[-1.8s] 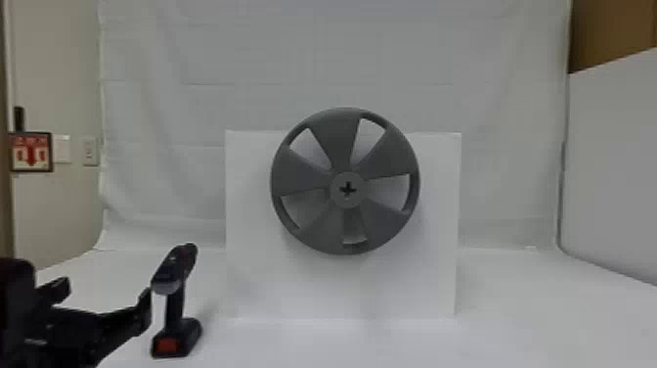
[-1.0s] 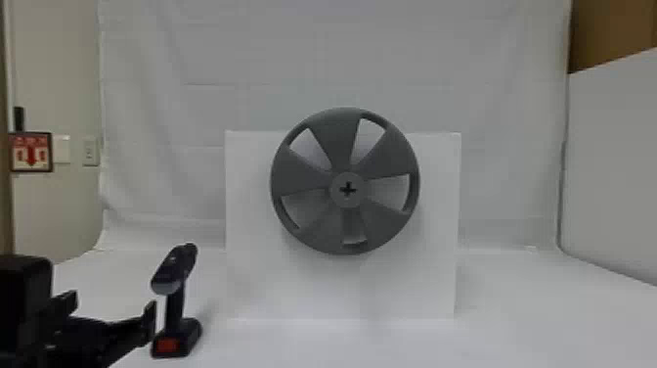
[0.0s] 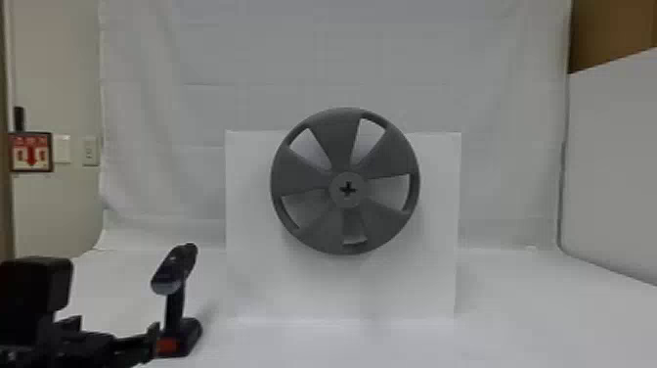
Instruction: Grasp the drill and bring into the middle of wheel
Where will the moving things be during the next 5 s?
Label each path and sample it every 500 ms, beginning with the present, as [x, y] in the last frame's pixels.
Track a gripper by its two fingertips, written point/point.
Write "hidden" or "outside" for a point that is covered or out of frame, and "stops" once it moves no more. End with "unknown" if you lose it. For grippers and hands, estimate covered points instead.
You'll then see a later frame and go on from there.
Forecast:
robot's left gripper: [88, 319]/[159, 325] [112, 320]/[177, 325] [132, 314]/[192, 319] [156, 310]/[211, 312] [157, 303]/[212, 303] [162, 303]/[215, 304] [153, 296]/[207, 297] [157, 296]/[207, 297] [177, 297]/[201, 297] [180, 303]/[194, 303] [181, 299]/[194, 299]

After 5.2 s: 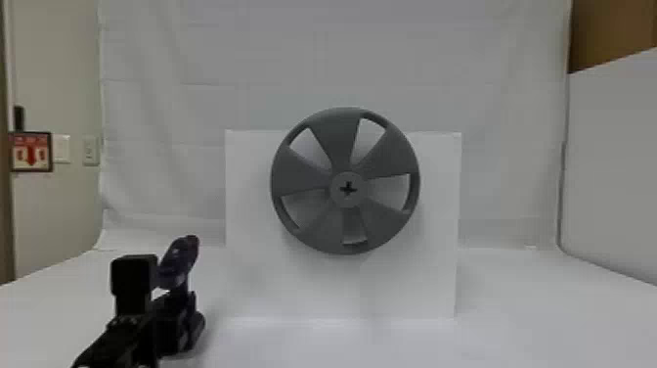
cordless drill: [179, 294] [187, 267] [218, 257] [275, 257] [317, 257] [331, 256] [331, 258] [327, 258] stops
robot's left gripper: [179, 293]/[193, 293] [185, 263]/[201, 264] [220, 255]/[237, 257] [283, 256]/[300, 261] [322, 255]/[340, 261] [335, 251]/[352, 256] [334, 255]/[350, 259] [330, 255]/[345, 259] [324, 253]/[340, 257] stops

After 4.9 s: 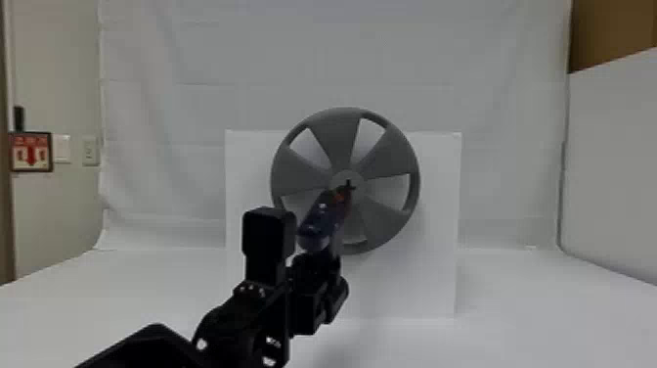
cordless drill: [322, 257] [322, 257] [322, 258] [302, 266] [277, 276] [257, 289] [254, 302] [251, 309] stops
robot's left gripper: [324, 253]/[339, 257] [324, 254]/[339, 258] [324, 254]/[339, 258] [325, 256]/[340, 259] [277, 277]/[291, 279] [258, 288]/[272, 289] [255, 303]/[270, 303] [250, 310]/[265, 311] [227, 312]/[277, 314] [223, 306]/[280, 312] [208, 300]/[256, 314]

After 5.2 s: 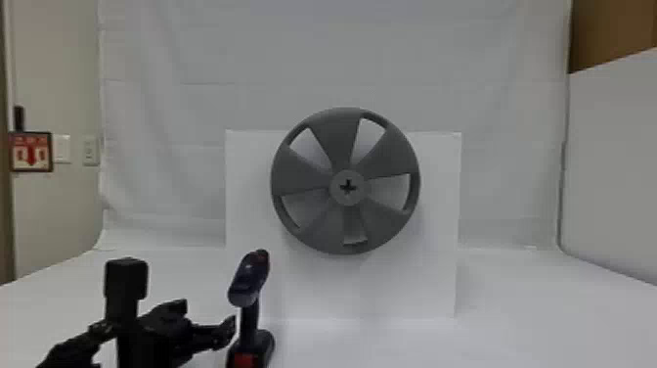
robot's left gripper: [194, 303]/[240, 318] [130, 297]/[179, 306] [59, 287]/[130, 283] [61, 289]/[134, 283] [60, 287]/[133, 283] [66, 285]/[138, 282] [71, 284]/[143, 282] [72, 288]/[144, 285] [71, 288]/[143, 286] [70, 289]/[142, 286] [65, 289]/[137, 286]

